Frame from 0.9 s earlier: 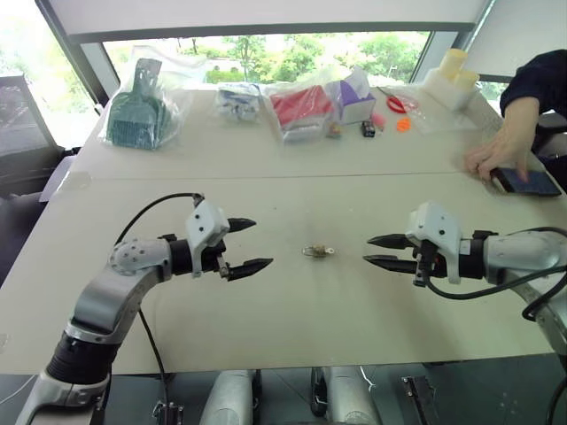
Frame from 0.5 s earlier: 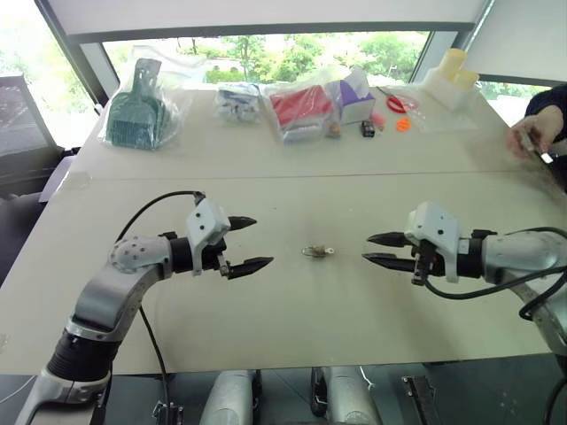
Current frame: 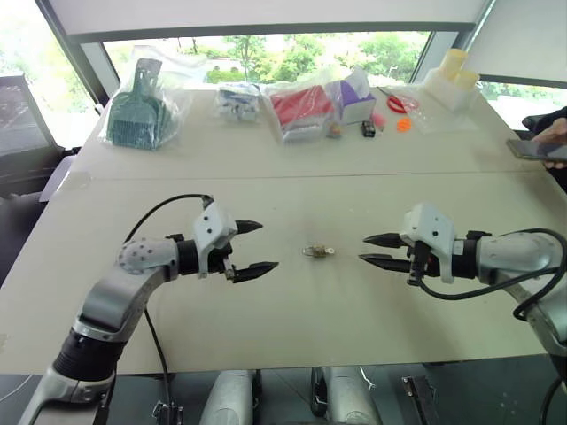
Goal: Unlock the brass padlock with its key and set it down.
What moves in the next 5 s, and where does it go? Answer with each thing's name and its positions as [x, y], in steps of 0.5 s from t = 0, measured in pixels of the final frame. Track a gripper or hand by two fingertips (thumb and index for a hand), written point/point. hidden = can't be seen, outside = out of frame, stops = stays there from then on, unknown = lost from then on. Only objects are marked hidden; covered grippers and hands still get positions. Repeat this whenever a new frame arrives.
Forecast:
brass padlock: [315, 251] [318, 251] [320, 251] [321, 251] [318, 247] [308, 238] [298, 228] [299, 228] [297, 231] [302, 228] [298, 230]
small silver key: [329, 251] [331, 251] [333, 251] [334, 251] [331, 247] [321, 236] [311, 225] [312, 225] [311, 231] [316, 224] [311, 225]
dark smartphone: [540, 151] [547, 142] [549, 141] [552, 141] [551, 140] [546, 139] [541, 138] stops
left gripper: [263, 226]/[279, 263] [292, 221]/[304, 259] [306, 231]/[313, 257] [319, 241]/[323, 256] [320, 240]/[322, 252] [309, 230]/[311, 243] [299, 220]/[300, 234] [300, 220]/[302, 234] [301, 224]/[301, 238] [305, 219]/[306, 234] [299, 221]/[301, 236]
right gripper: [362, 240]/[358, 256] [372, 242]/[367, 258] [378, 244]/[371, 259] [383, 245]/[376, 261] [372, 238]/[364, 258] [346, 219]/[338, 250] [319, 200]/[312, 242] [312, 218]/[312, 229] [310, 229]/[309, 233] [311, 218]/[313, 226] [304, 206]/[308, 231]
human hand: [534, 142]/[545, 163] [551, 132]/[551, 159] [553, 134]/[549, 155] [555, 136]/[547, 151] [554, 136]/[544, 148] [548, 135]/[539, 147] [542, 135]/[534, 145] stops

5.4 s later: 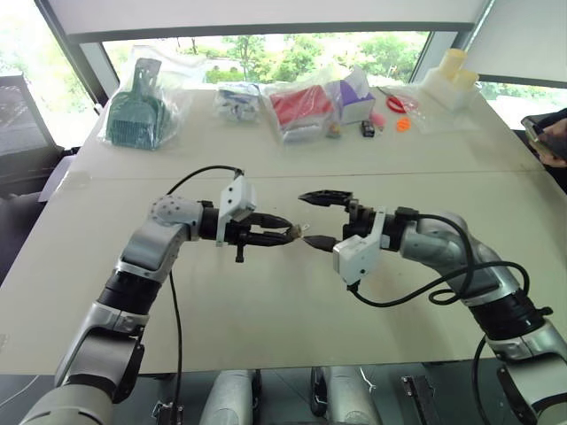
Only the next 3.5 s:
brass padlock: [292, 233] [292, 232] [292, 232] [292, 231] [294, 225] [295, 222] stops
small silver key: [304, 228] [304, 228] [303, 227] [303, 227] [306, 222] [307, 218] stops
left gripper: [292, 225]/[294, 239] [293, 224]/[294, 239] [293, 223]/[295, 238] [293, 222]/[295, 237] [281, 200]/[289, 231] [281, 202]/[287, 225] [291, 221]/[291, 225] [282, 222]/[282, 225]
right gripper: [298, 197]/[302, 238] [293, 208]/[298, 239] [293, 217]/[297, 236] [293, 223]/[297, 233] [296, 217]/[301, 227] [298, 214]/[303, 224] stops

